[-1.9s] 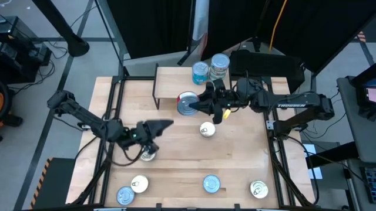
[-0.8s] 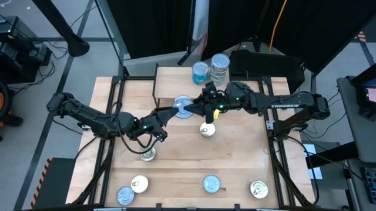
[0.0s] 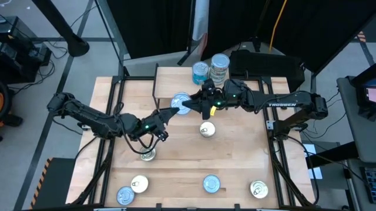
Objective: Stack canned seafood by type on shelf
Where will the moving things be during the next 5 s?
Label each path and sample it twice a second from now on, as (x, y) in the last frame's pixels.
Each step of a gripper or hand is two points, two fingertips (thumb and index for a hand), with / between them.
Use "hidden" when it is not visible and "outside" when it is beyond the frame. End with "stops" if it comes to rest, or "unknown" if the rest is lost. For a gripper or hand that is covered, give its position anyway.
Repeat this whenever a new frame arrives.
red-labeled can with silver lid: (182, 103) (177, 95) (178, 74) (180, 79) (181, 79) stops
human hand: outside outside outside outside (130, 206)/(138, 204) (151, 206)/(170, 200) outside outside outside outside (143, 203)/(151, 204)
robot's left gripper: (180, 110)/(179, 109) (175, 100)/(176, 101) (176, 77)/(176, 82) (178, 80)/(177, 85) (180, 80)/(178, 85) (181, 77)/(179, 85) (181, 74)/(180, 83) (177, 79)/(177, 83) (172, 76)/(172, 77) (170, 76)/(170, 76) (173, 76)/(173, 76)
robot's right gripper: (183, 103)/(183, 99) (204, 94)/(205, 84) (218, 118)/(219, 105) (215, 122)/(219, 109) (216, 125)/(219, 110) (216, 125)/(219, 110) (217, 125)/(220, 111) (219, 127)/(222, 113) stops

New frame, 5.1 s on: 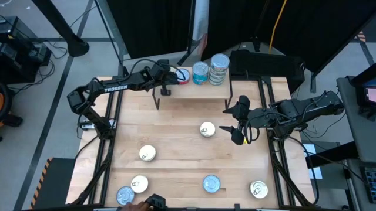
robot's left gripper: (173, 75)/(173, 76) (172, 71)/(172, 71) (184, 94)/(184, 94) (185, 154)/(185, 154) (191, 184)/(191, 184) (196, 194)/(196, 194) (197, 193)/(197, 193) (197, 192)/(197, 192) (197, 191)/(197, 192) (198, 188)/(198, 188) (200, 189)/(200, 189)
robot's right gripper: (219, 127)/(223, 113) (220, 129)/(223, 115) (227, 154)/(229, 141) (230, 174)/(229, 168) (229, 185)/(229, 185) (221, 188)/(221, 188) (220, 186)/(220, 186) (218, 184)/(218, 184) (218, 181)/(218, 181) (219, 177)/(219, 177) (220, 175)/(220, 175)

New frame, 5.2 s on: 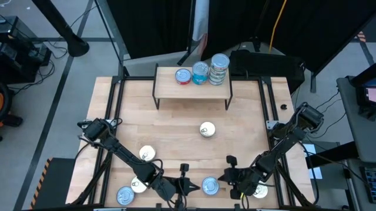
red-labeled can with silver lid: (210, 186) (209, 186) (217, 181) (215, 182) (214, 184) (214, 184) (214, 183) (213, 181) (210, 167) (209, 147) (210, 127)
robot's left gripper: (200, 189)/(200, 189) (200, 189)/(200, 189) (200, 188)/(200, 188) (203, 186)/(203, 186) (202, 178)/(202, 183) (198, 177)/(199, 182) (196, 172)/(197, 177) (196, 172)/(196, 176) (193, 159)/(194, 164) (193, 163)/(192, 164) (200, 141)/(198, 141)
robot's right gripper: (218, 179)/(218, 179) (217, 180)/(217, 180) (219, 177)/(219, 177) (220, 171)/(220, 171) (227, 185)/(224, 178) (227, 189)/(215, 178) (219, 188)/(207, 179) (217, 185)/(211, 181) (212, 177)/(208, 171) (207, 146)/(205, 141) (207, 127)/(205, 123)

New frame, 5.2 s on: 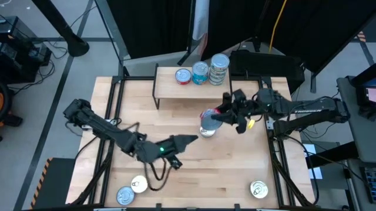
red-labeled can with silver lid: (211, 119) (212, 111) (212, 106) (212, 107) (212, 106) (211, 105) (211, 105) (210, 105) (207, 100) (200, 90) (193, 80)
robot's left gripper: (198, 135)/(196, 136) (207, 115)/(202, 113) (207, 111)/(203, 108) (208, 113)/(204, 110) (207, 113)/(205, 112) (205, 110)/(204, 110) (207, 115)/(201, 112) (209, 113)/(204, 108) (209, 110)/(204, 106) (206, 108)/(204, 107) (191, 77)/(189, 80)
robot's right gripper: (211, 118)/(209, 113) (213, 107)/(212, 103) (213, 103)/(211, 100) (211, 104)/(209, 100) (210, 106)/(208, 101) (210, 103)/(208, 100) (213, 99)/(212, 96) (212, 102)/(210, 99) (207, 105)/(205, 102) (207, 105)/(205, 100) (230, 97)/(229, 85)

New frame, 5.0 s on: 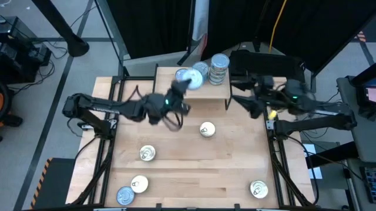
red-labeled can with silver lid: (193, 80) (186, 77) (183, 75) stops
white pull-tab can: (139, 183) (139, 183) (139, 183) (139, 183) (139, 183) (139, 183) (139, 183) (139, 183) hidden hidden (147, 169)
human hand: outside outside (149, 205)/(161, 204) (151, 204)/(165, 201) (153, 203)/(169, 199) (154, 203)/(172, 198) outside outside outside outside outside
robot's left gripper: (191, 77)/(189, 80) (181, 69)/(179, 74) (181, 72)/(179, 77) (183, 73)/(181, 80) (184, 72)/(183, 80) (185, 75)/(184, 84) (181, 110)/(179, 120) (163, 157)/(161, 168) (145, 180)/(146, 188) (142, 181)/(142, 181) (151, 172)/(151, 172)
robot's right gripper: (230, 97)/(229, 85) (228, 118)/(227, 105) (227, 124)/(225, 111) (227, 124)/(225, 111) (227, 125)/(225, 111) (227, 126)/(225, 112) (223, 135)/(221, 122) (219, 144)/(217, 131) (215, 150)/(212, 137) (212, 150)/(208, 137) (213, 151)/(209, 138)

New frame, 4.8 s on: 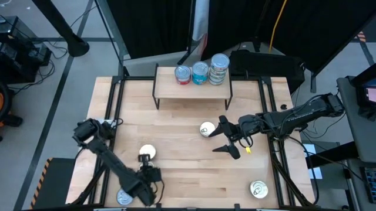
red-labeled can with silver lid: (125, 195) hidden (125, 195) (130, 186) (134, 177) hidden hidden (133, 158) (133, 158) (132, 159) (130, 160)
white pull-tab can: (146, 169) (147, 169) (147, 169) (152, 167) (157, 165) stops
robot's left gripper: (152, 169)/(152, 169) (131, 189)/(131, 189) (126, 186)/(126, 186) (137, 172)/(137, 173) (137, 160)/(137, 160) (135, 154)/(135, 155) (133, 149)/(133, 149) (136, 171)/(136, 171) (135, 169)/(135, 169) (134, 165)/(134, 166) (136, 172)/(136, 172)

